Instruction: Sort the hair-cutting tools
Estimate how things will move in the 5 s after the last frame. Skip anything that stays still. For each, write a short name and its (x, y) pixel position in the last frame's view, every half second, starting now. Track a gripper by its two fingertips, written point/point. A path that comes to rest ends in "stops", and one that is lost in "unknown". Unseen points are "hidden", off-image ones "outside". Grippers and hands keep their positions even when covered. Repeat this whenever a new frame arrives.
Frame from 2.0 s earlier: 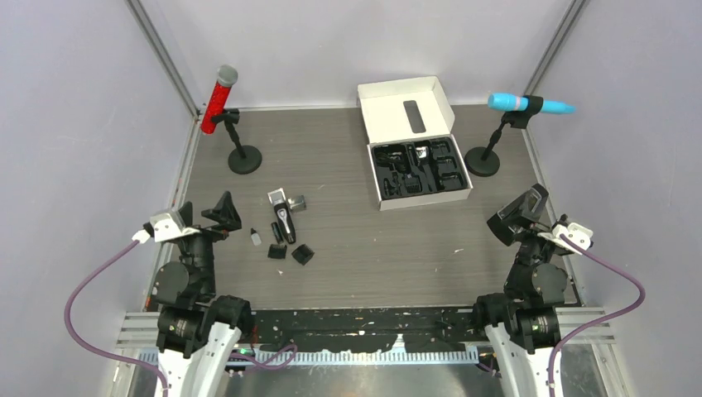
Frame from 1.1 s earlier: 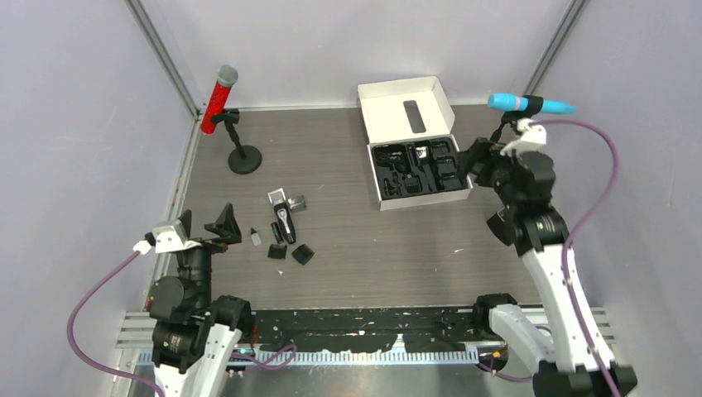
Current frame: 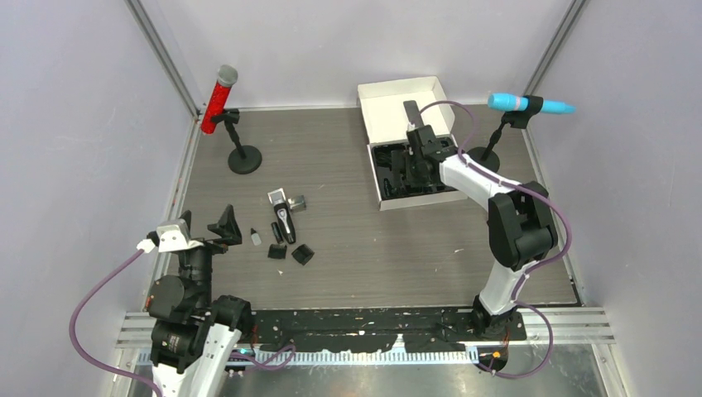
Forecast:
white box with black tray: (414, 143) (404, 152) (397, 169) (399, 182) stops
robot's left gripper: (190, 209)/(230, 203) (190, 209)/(230, 203) (190, 209)/(230, 203) (192, 208)/(232, 203) (196, 209)/(235, 205) (227, 211)/(263, 208) (230, 241)/(265, 232) (239, 241)/(268, 229) (244, 243)/(261, 234) (252, 245)/(261, 240) (255, 237)/(261, 234)
robot's right gripper: (397, 185)/(425, 184) (386, 196)/(415, 193) (380, 223)/(410, 221) (364, 245)/(394, 243) (375, 217)/(408, 215) (396, 212)/(429, 210) (392, 220)/(424, 217) (389, 218)/(420, 214) (391, 223)/(422, 219) stops

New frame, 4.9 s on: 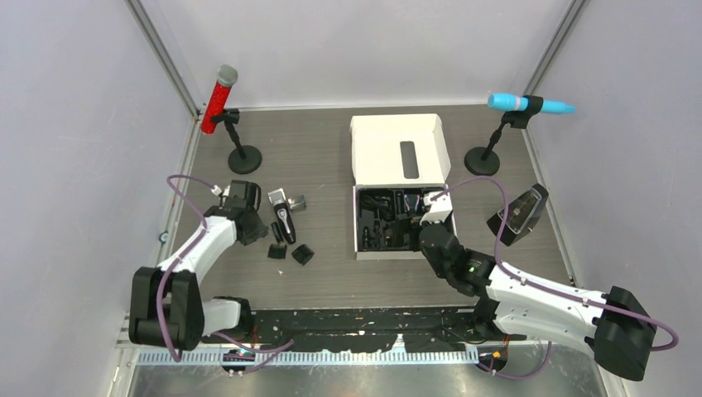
small oil bottle: hidden hidden (327, 216) (354, 227) (358, 227) (362, 228) (372, 228) (372, 233) (369, 237) stops
robot's left gripper: (255, 238)/(261, 235) (281, 225)/(287, 223) (327, 226)/(332, 227) (354, 234)/(359, 237) (357, 233)/(362, 236) (356, 232)/(365, 237) (342, 228)/(359, 234) (334, 233)/(351, 235) (346, 244)/(358, 244) stops
robot's right gripper: (392, 225)/(423, 221) (379, 216)/(410, 211) (368, 220)/(397, 213) (360, 215)/(376, 212) (355, 219)/(363, 217) (359, 218)/(361, 217) (374, 213)/(376, 212) (371, 221)/(373, 220) (367, 226)/(369, 225) (366, 229)/(373, 227) (371, 225)/(380, 221)

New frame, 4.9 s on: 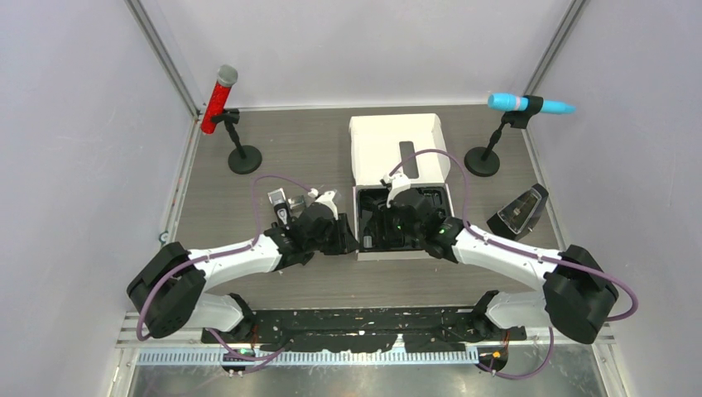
robot's left gripper: (350, 245)/(358, 244) (350, 245)/(358, 244) (350, 245)/(358, 244) (350, 245)/(358, 245) (350, 245)/(358, 245) (338, 238)/(352, 237) (281, 232)/(306, 225) (256, 236)/(273, 229) (267, 237)/(279, 233) (270, 238)/(282, 234) (275, 236)/(280, 235)
robot's right gripper: (368, 226)/(381, 221) (372, 227)/(376, 226) (367, 231)/(369, 229) (365, 230)/(366, 230) (367, 233)/(368, 233) (363, 227)/(368, 225) (363, 215)/(389, 204) stops

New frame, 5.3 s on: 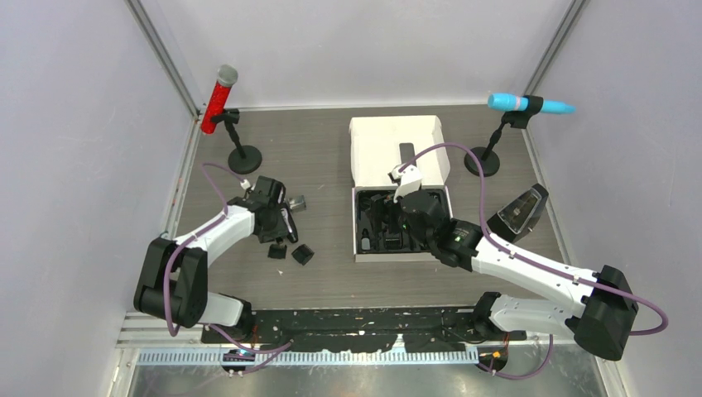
small black cylinder: (276, 232) hidden hidden hidden (332, 214) (349, 222) (354, 225) hidden hidden hidden hidden
robot's left gripper: (273, 238)/(282, 235) (278, 240)/(285, 237) (275, 231)/(281, 229) (295, 219)/(300, 219) (334, 222)/(339, 225) (349, 229)/(354, 233) (353, 230)/(357, 234) (341, 221)/(361, 229) (333, 230)/(353, 232) (336, 239)/(354, 240) (338, 239)/(355, 240)
robot's right gripper: (367, 214)/(394, 204) (367, 214)/(394, 204) (366, 214)/(393, 205) (359, 216)/(384, 206) (349, 214)/(371, 205) (347, 214)/(364, 206) (351, 213)/(355, 211) (379, 205)/(385, 204) (405, 202)/(411, 201) (400, 196)/(406, 196) (395, 196)/(404, 195)

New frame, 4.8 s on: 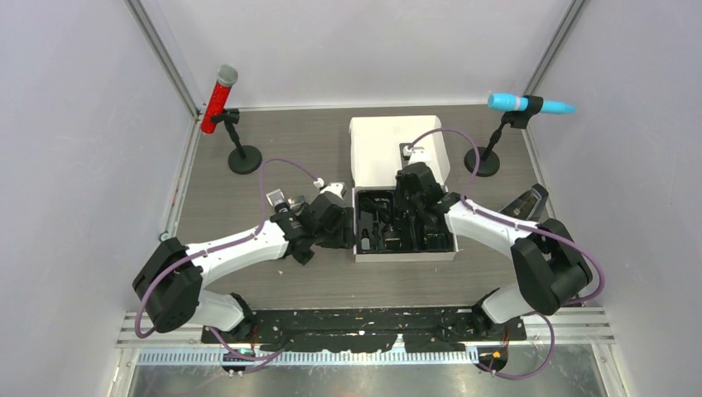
dark grey comb attachment: (296, 203) (296, 203) (296, 203) (296, 203) (296, 203) hidden hidden hidden hidden (302, 203) (317, 203)
robot's left gripper: (338, 239)/(355, 240) (338, 239)/(355, 240) (339, 240)/(355, 241) (339, 240)/(356, 241) (339, 240)/(355, 241) (309, 226)/(329, 223) (278, 230)/(300, 223) (278, 235)/(299, 228) (282, 232)/(293, 227) (278, 223)/(290, 219) (286, 221)/(299, 219)
robot's right gripper: (397, 195)/(402, 195) (393, 197)/(409, 195) (401, 196)/(405, 195) (399, 205)/(401, 205) (396, 207)/(397, 207) (389, 196)/(412, 192) (385, 201)/(408, 194) (382, 202)/(405, 194) (380, 204)/(402, 196) (377, 207)/(399, 198) (362, 211)/(383, 201)

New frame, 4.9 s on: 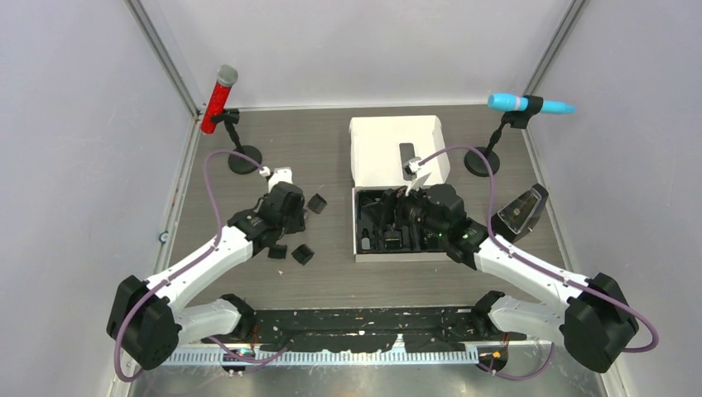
small oil bottle: (365, 239) (365, 239) (365, 239) (365, 239) (353, 234) (342, 230) hidden hidden hidden hidden hidden
black and silver hair clipper: (282, 214) (283, 215) (300, 216) (323, 218) (342, 213) (357, 210) (379, 208) (386, 215) hidden hidden hidden
robot's left gripper: (286, 220)/(300, 218) (287, 220)/(300, 219) (298, 217)/(311, 218) (321, 221)/(333, 224) (337, 215)/(350, 218) (354, 212)/(366, 215) (379, 199)/(392, 202) (385, 199)/(398, 203) (389, 201)/(401, 206) (385, 203)/(398, 207) (385, 206)/(398, 210)
robot's right gripper: (363, 210)/(384, 200) (354, 216)/(374, 205) (373, 201)/(400, 196) (431, 195)/(460, 202) (418, 217)/(443, 224) (410, 217)/(435, 223) (418, 214)/(443, 221) stops

